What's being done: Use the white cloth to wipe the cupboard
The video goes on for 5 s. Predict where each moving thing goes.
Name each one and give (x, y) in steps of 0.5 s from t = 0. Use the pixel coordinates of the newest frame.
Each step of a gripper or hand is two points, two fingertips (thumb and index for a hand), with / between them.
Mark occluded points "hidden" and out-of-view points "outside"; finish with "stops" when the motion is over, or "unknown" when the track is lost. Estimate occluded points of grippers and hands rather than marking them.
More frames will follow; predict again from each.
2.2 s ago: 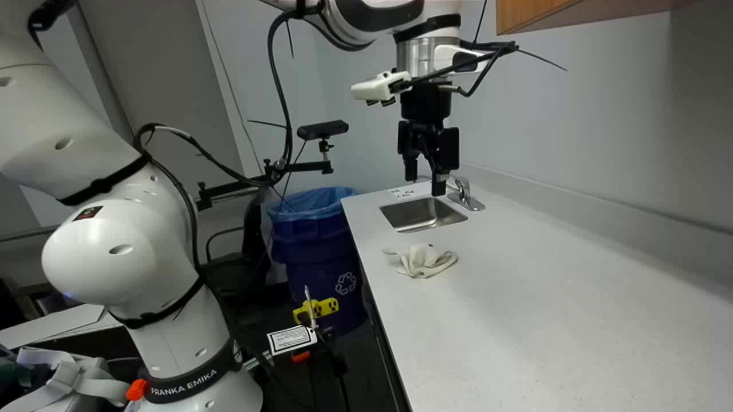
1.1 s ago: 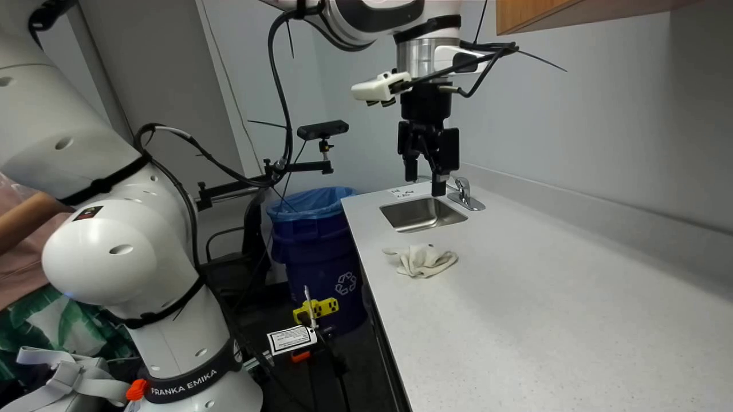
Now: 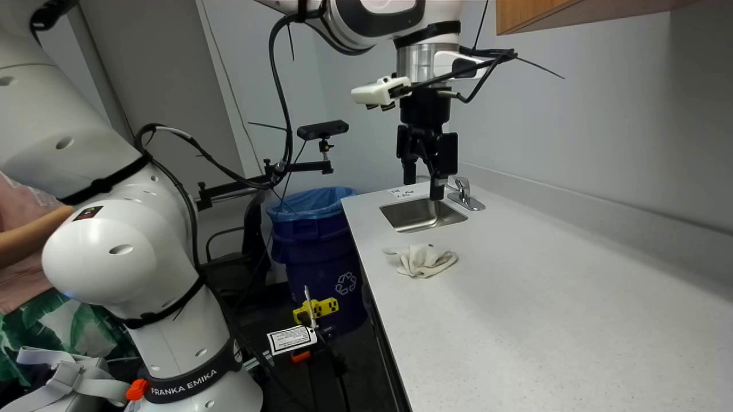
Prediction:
gripper: (436, 199)/(411, 186) (429, 228)/(404, 213) (437, 239)/(410, 227) (433, 243)/(407, 233) (429, 249)/(404, 239) (431, 250)/(405, 240) (427, 259)/(402, 248) (425, 257)/(401, 246) (429, 261)/(410, 252) (434, 261)/(429, 258) (426, 255)/(424, 254)

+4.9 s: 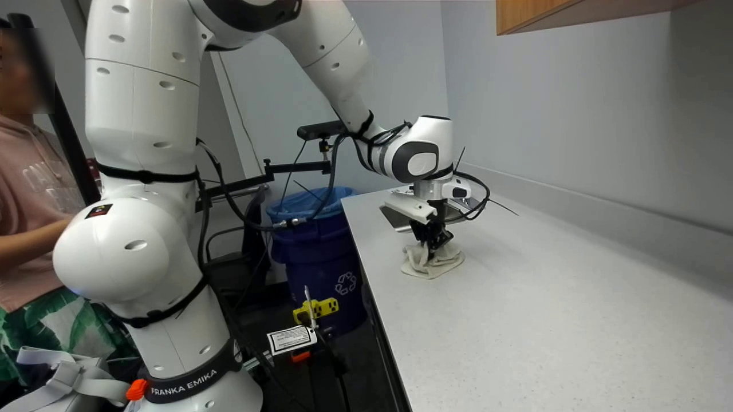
white cloth: (432, 259) (419, 237) (422, 195) (426, 154) (426, 144) (425, 141) (439, 107) (457, 65) (472, 29) hidden hidden
operator's hand: outside outside outside outside outside (181, 161)/(198, 165) (167, 151)/(185, 155) (150, 138)/(168, 143) (137, 126)/(155, 131) (148, 118)/(165, 120) (160, 111)/(176, 108)
gripper: (431, 258)/(428, 257) (416, 235)/(414, 234) (421, 191)/(418, 191) (425, 148)/(422, 148) (423, 138)/(420, 139) (423, 138)/(420, 139) (429, 134)/(427, 134) (457, 82)/(454, 84) (478, 1)/(474, 4) outside outside

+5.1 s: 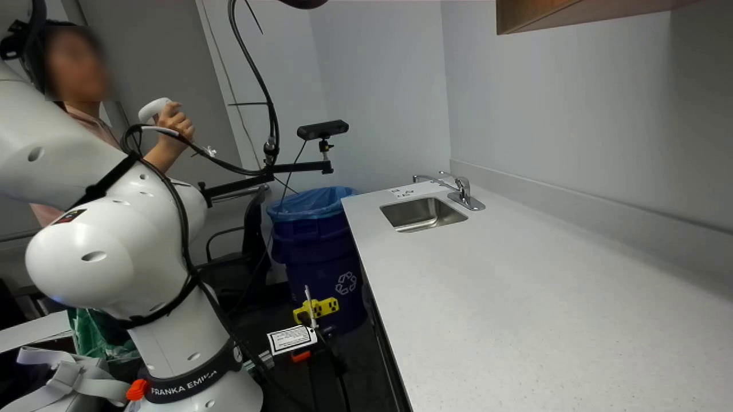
operator's hand: (163, 109)/(179, 105) (154, 89)/(172, 84) (152, 110)/(172, 106) (154, 140)/(174, 139) (159, 168)/(176, 171) outside outside outside (159, 110)/(174, 106) (169, 108)/(184, 103) (173, 138)/(188, 137)

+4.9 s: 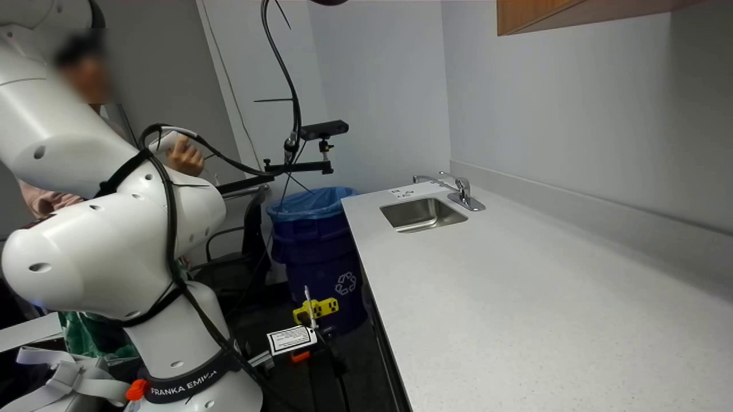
white cloth: hidden hidden hidden (548, 19) (542, 75) (535, 132) (529, 185) (527, 213) (527, 240) (535, 326) (535, 326)
gripper: outside outside outside outside (568, 94)/(564, 94) (538, 143)/(535, 143) (540, 176)/(536, 175) (539, 207)/(535, 206) (538, 217)/(529, 214) (545, 215)/(516, 207) (525, 191)/(492, 187)

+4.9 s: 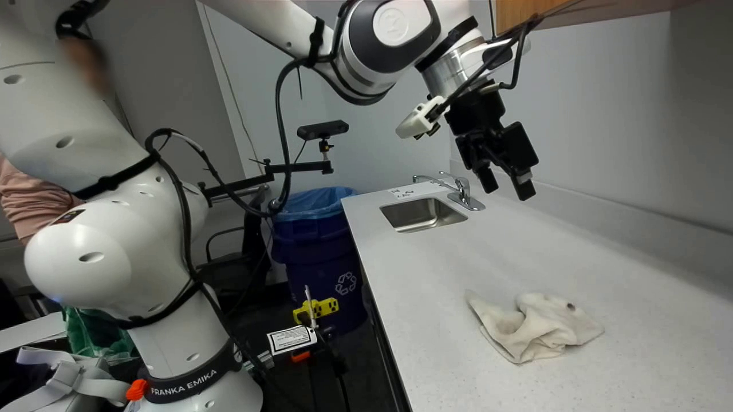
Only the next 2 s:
gripper: (529, 197)/(495, 191) (503, 156)/(473, 157) (475, 140)/(449, 144) stops

